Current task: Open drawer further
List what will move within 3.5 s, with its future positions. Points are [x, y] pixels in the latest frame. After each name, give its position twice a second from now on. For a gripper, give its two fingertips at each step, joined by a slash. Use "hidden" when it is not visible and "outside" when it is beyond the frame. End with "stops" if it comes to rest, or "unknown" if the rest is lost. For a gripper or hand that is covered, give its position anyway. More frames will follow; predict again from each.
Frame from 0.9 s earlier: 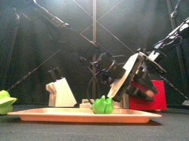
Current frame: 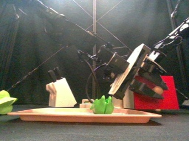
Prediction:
wooden drawer with red front: [150, 94] [151, 93] [151, 93] [150, 94] [148, 94] [146, 94] [145, 95] [144, 97]
left gripper: [163, 98]/[167, 89] [163, 98]/[168, 89] [163, 98]/[168, 88] [160, 99]/[168, 84] [157, 99]/[167, 79] [153, 98]/[163, 78] [148, 101]/[158, 81] [144, 107]/[155, 86]

